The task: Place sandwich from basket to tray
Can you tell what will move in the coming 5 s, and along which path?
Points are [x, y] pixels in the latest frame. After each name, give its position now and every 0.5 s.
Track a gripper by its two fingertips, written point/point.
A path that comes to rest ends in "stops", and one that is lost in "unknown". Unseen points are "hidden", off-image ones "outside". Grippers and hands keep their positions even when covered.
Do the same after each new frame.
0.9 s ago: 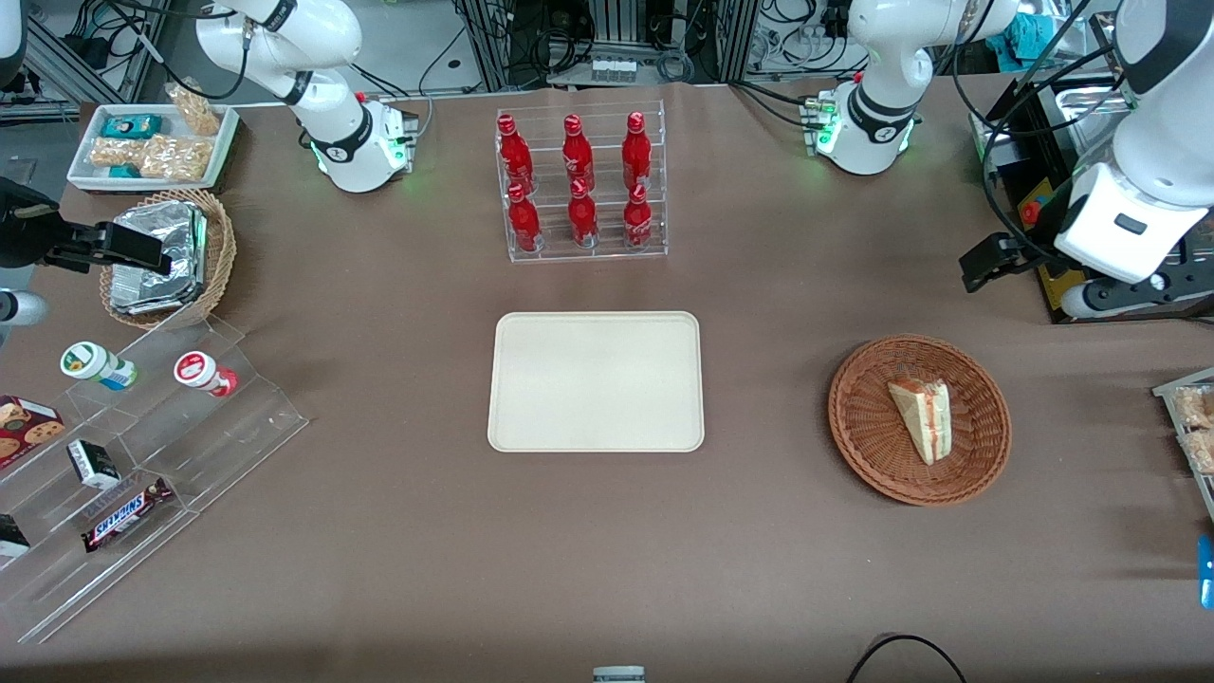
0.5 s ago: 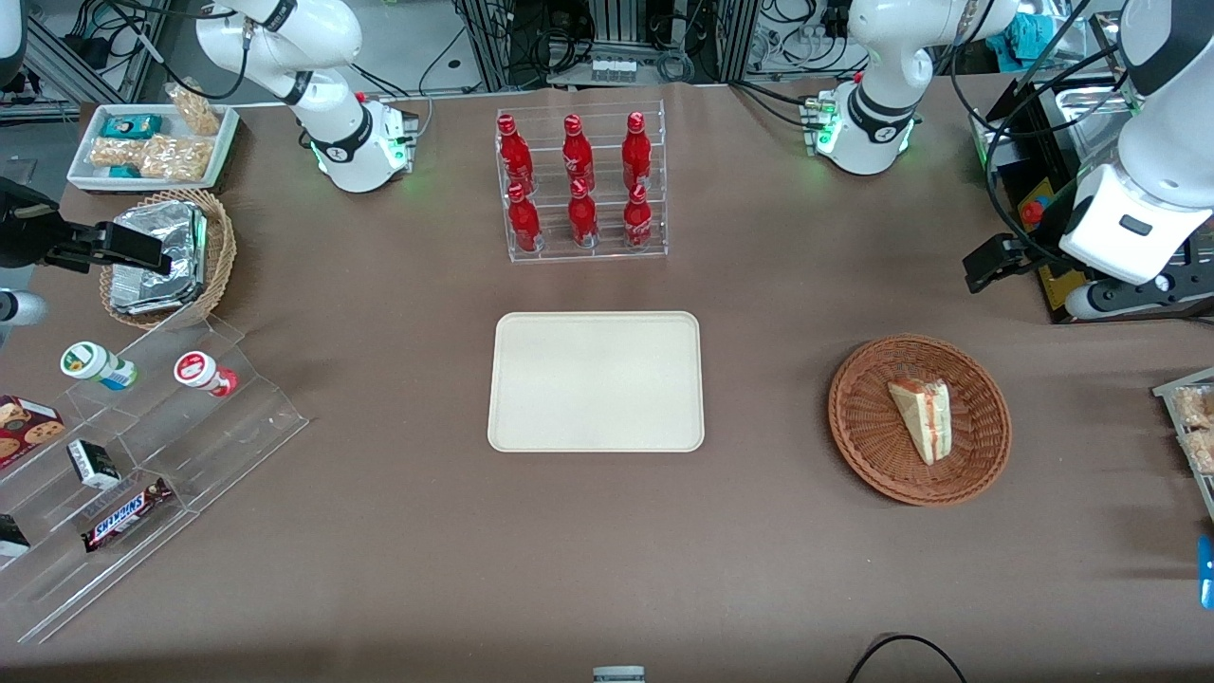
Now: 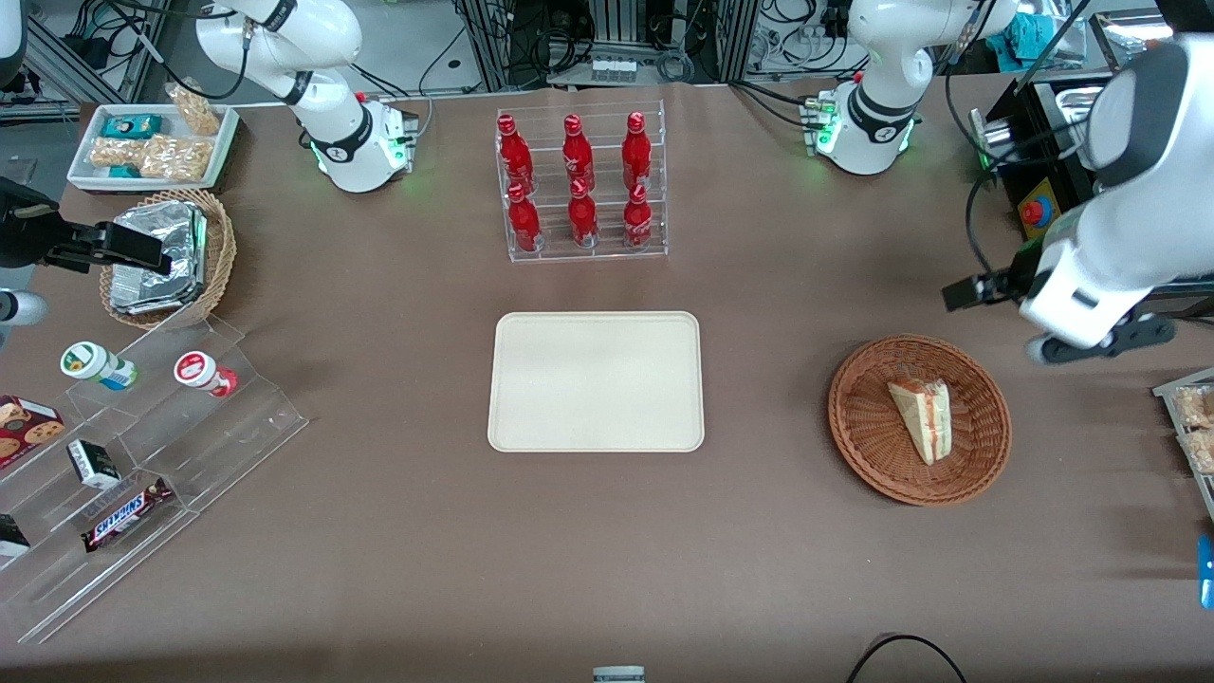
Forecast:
wedge sandwich: [922, 417] [922, 417] [922, 417] [922, 417] [922, 417] [914, 417] [888, 417] [862, 417] [763, 387] [648, 351] [616, 376]
gripper: [952, 304]/[1022, 289] [925, 356]/[982, 336] [909, 368]/[959, 344] [905, 398]/[952, 376] [909, 408]/[954, 385] [909, 411]/[944, 393] [923, 411]/[932, 406] [880, 410]/[890, 407] [734, 360]/[748, 359] [643, 327]/[658, 326] [605, 361]/[621, 358]

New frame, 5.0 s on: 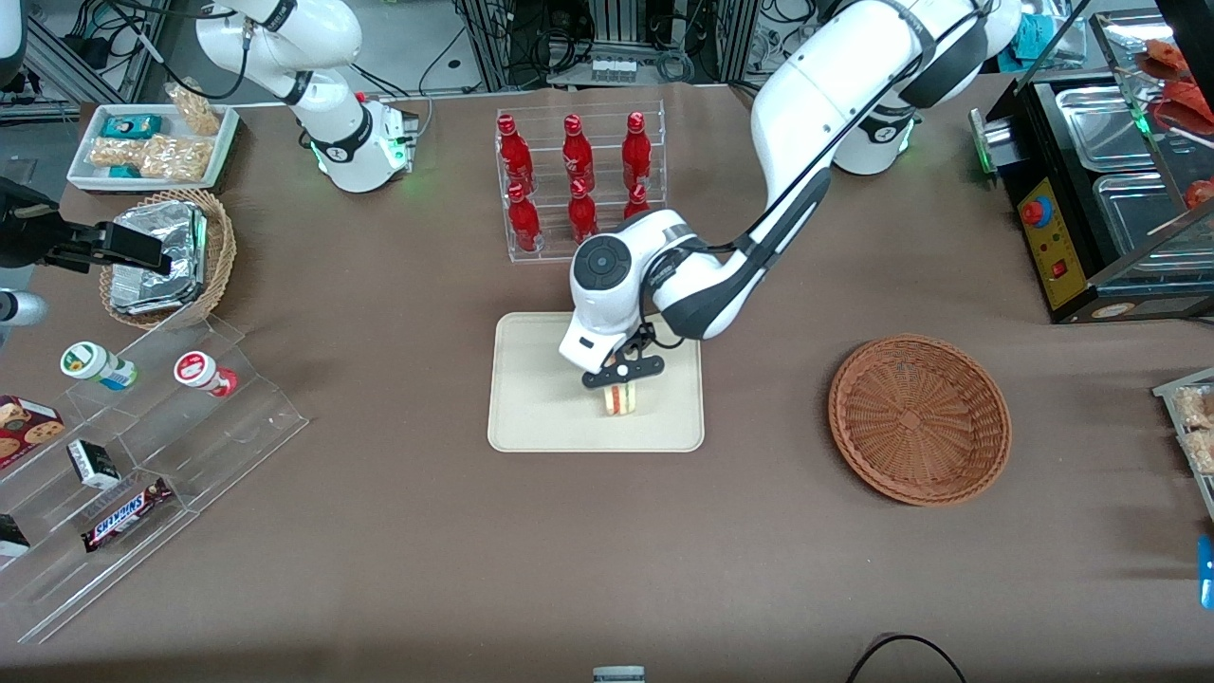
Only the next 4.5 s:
gripper: [607, 360]/[623, 356] [593, 367]/[619, 360] [589, 370]/[626, 360] [594, 392]/[645, 377] [672, 403]/[727, 380] [843, 351]/[910, 339] [972, 283]/[1046, 270] [983, 262]/[1061, 249] [995, 248]/[1067, 229] [984, 228]/[1055, 208]

